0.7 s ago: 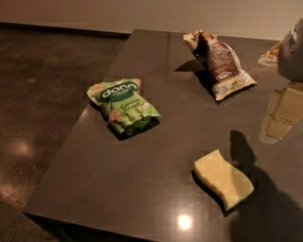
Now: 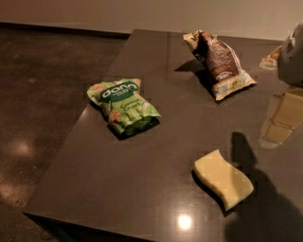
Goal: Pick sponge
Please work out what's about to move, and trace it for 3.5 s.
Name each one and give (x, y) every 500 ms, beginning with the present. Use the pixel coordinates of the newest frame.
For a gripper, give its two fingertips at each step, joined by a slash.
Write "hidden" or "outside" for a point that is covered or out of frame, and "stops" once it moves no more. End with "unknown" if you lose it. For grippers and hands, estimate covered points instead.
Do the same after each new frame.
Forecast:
yellow sponge: (223, 180) (223, 180) (223, 180) (223, 180) (223, 180) (223, 180) (223, 181) (220, 173)
robot gripper: (261, 66)/(266, 145) (258, 89)/(265, 172) (254, 112)/(264, 199) (241, 126)/(253, 215) (228, 140)/(242, 231) (223, 147)/(236, 230) (222, 159)/(228, 208) (220, 153)/(225, 192)

